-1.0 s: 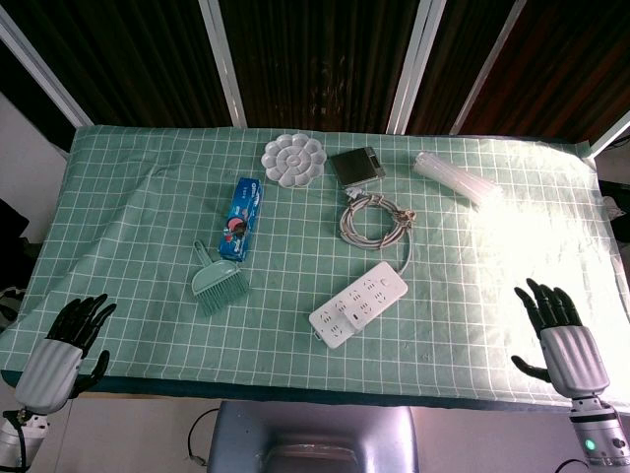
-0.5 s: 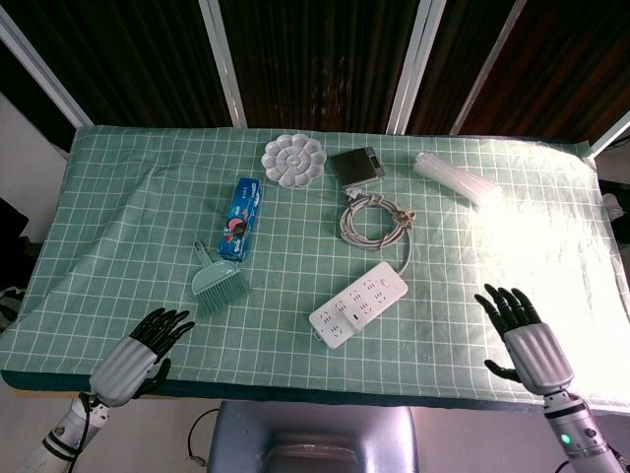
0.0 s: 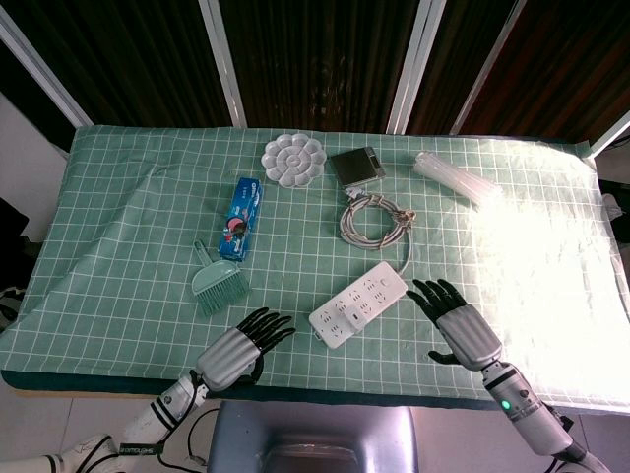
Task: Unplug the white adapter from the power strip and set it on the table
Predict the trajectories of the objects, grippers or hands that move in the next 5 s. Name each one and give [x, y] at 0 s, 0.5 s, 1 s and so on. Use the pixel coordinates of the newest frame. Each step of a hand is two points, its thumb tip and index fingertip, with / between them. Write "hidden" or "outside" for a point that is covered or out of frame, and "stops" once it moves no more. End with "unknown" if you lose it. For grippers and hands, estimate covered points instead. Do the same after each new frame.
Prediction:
left robot hand: [261, 355]/[295, 330] [306, 354]/[338, 332] [314, 355]/[345, 334] [316, 358]/[346, 337] [317, 361]/[348, 341] stops
right robot hand: [429, 353]/[407, 292] [406, 350]/[379, 291] [396, 349]/[369, 290] [376, 351]/[345, 296] [363, 344]/[330, 294] [355, 340]/[324, 301] [355, 337]/[325, 305] [358, 335]/[329, 305] [359, 335]/[337, 312] [359, 335]/[341, 318] [357, 334]/[343, 320]

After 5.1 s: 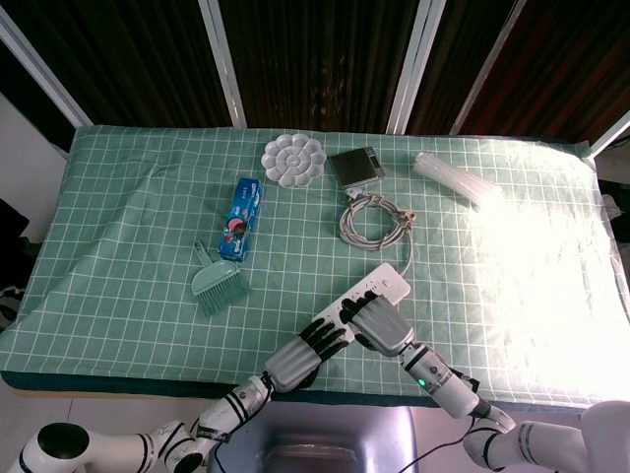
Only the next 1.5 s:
white adapter: [360, 322] [371, 320] hidden [442, 339]
left robot hand: [319, 362]/[349, 343] [317, 362]/[348, 343] [299, 351]/[329, 328] [284, 343]/[311, 313]
right robot hand: [356, 334]/[344, 320] [366, 331]/[354, 317] [427, 333]/[415, 321] [452, 335]/[432, 311]

